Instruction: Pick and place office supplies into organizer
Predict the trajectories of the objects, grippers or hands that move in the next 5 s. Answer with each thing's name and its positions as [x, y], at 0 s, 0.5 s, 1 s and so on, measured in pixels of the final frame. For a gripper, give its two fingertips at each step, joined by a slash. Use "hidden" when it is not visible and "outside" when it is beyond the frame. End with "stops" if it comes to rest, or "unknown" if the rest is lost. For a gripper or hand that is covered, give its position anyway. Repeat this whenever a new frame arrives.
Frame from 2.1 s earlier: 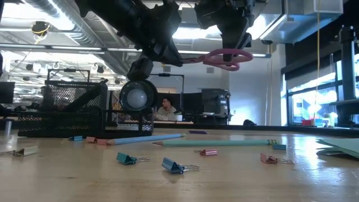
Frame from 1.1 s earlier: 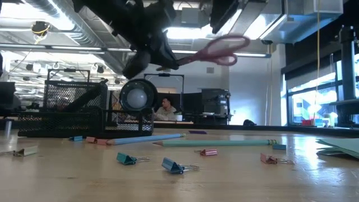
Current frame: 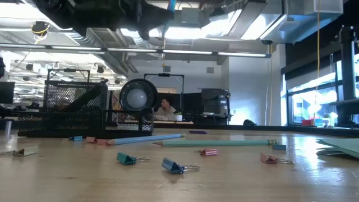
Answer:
pink-handled scissors: [171, 3] [169, 3] [169, 3] [169, 3] [168, 2] [166, 2] [130, 5] [103, 5] [103, 2] [117, 20] [108, 35]
robot's left gripper: [174, 14]/[174, 14] [174, 9]/[174, 8] [174, 9]/[174, 9] [174, 9]/[174, 9] [172, 16]/[169, 13] [140, 25]/[135, 20] [102, 45]/[97, 39] [93, 52]/[91, 49] stops
robot's right gripper: outside outside outside outside outside outside outside outside outside [144, 4]/[145, 6] [130, 25]/[131, 26]

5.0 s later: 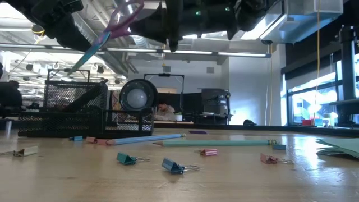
pink-handled scissors: [108, 35] [96, 55] [91, 68] [88, 79] [86, 89] [85, 93] stops
robot's right gripper: [130, 25]/[131, 26] [118, 47]/[118, 48] [106, 71]/[107, 72] [106, 74]/[108, 76] [105, 78]/[111, 82] [121, 78]/[126, 83] [186, 101]/[180, 101] [183, 109]/[175, 106] [183, 129]/[174, 124] [186, 141]/[176, 137] [186, 142]/[179, 139]

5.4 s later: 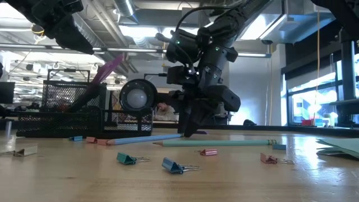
pink-handled scissors: [85, 93] [85, 93] [73, 91] stops
blue pencil: [146, 139] [146, 139] [135, 137] [140, 136] [137, 136] stops
black mesh organizer: [83, 112] [83, 112] [70, 112] stops
black pen: [77, 105] [77, 105] [62, 105] stops
blue binder clip: [76, 138] [76, 138] [48, 136] [43, 136] stops
pink binder clip: [91, 140] [91, 140] [56, 136] [31, 135] stops
pink binder clip: [103, 142] [103, 142] [68, 136] [65, 136] stops
robot's left gripper: [93, 54]/[91, 50] [93, 54]/[91, 50] [93, 54]/[91, 50] [96, 49]/[94, 45] [105, 34]/[100, 28] [108, 45]/[103, 41] [106, 49]/[101, 45] [104, 56]/[100, 53] [106, 62]/[102, 59] [110, 57]/[106, 53] [114, 37]/[110, 32]
robot's right gripper: [187, 143]/[181, 140] [187, 147]/[180, 144] [186, 150]/[185, 149] [189, 139]/[188, 138] [183, 111]/[183, 111] [170, 109]/[169, 108] [167, 109]/[160, 107] [185, 118]/[179, 114] [186, 117]/[182, 115] [177, 113]/[174, 110] [172, 112]/[169, 110]

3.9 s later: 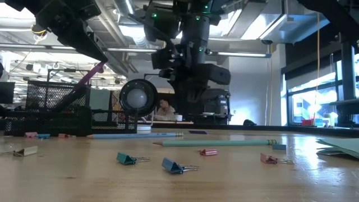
robot's left gripper: [106, 62]/[102, 59] [107, 60]/[103, 57] [115, 38]/[111, 33] [113, 38]/[109, 32] [112, 40]/[107, 35] [110, 42]/[105, 37] [110, 42]/[105, 38] [107, 46]/[102, 41] stops
robot's right gripper: [184, 116]/[180, 115] [181, 113]/[178, 111] [176, 110]/[172, 108] [173, 112]/[170, 111] [174, 113]/[167, 110] [178, 114]/[170, 111] [176, 126]/[169, 124] [182, 132]/[175, 130] [183, 136]/[176, 134] [185, 147]/[178, 144] [184, 147]/[181, 146]

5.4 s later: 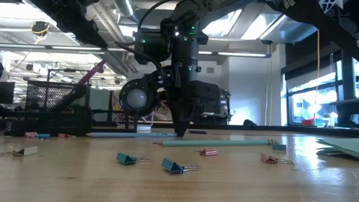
blue pencil: [134, 135] [142, 132] [146, 89] [151, 78] [154, 77] [154, 71] hidden hidden hidden hidden hidden
robot's left gripper: [106, 47]/[101, 42] [106, 47]/[101, 42] [106, 47]/[101, 42] [111, 43]/[104, 42] [125, 53]/[118, 53] [127, 51]/[124, 50] [114, 13]/[108, 2] [114, 3]/outside outside outside outside
robot's right gripper: [182, 147]/[181, 146] [185, 130]/[185, 130] [184, 92]/[183, 93] [193, 80]/[192, 80] [192, 80]/[192, 80] [190, 70]/[189, 70] [183, 41]/[183, 40] outside outside stops

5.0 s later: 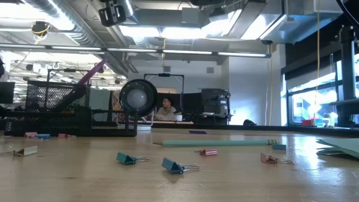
blue pencil: hidden hidden hidden hidden hidden hidden hidden [92, 8] [99, 23] [103, 29] [103, 29]
robot's left gripper: outside outside outside outside outside outside outside [107, 11]/[106, 10] [108, 26]/[108, 25] [107, 37]/[106, 36] [107, 37]/[106, 36]
robot's right gripper: outside [175, 3]/outside [184, 5]/outside outside [176, 4]/[184, 4] [157, 11]/[165, 14] [178, 22]/[184, 29] [193, 20]/[196, 29] [193, 28]/[196, 38] [193, 29]/[196, 38] outside/[160, 2]

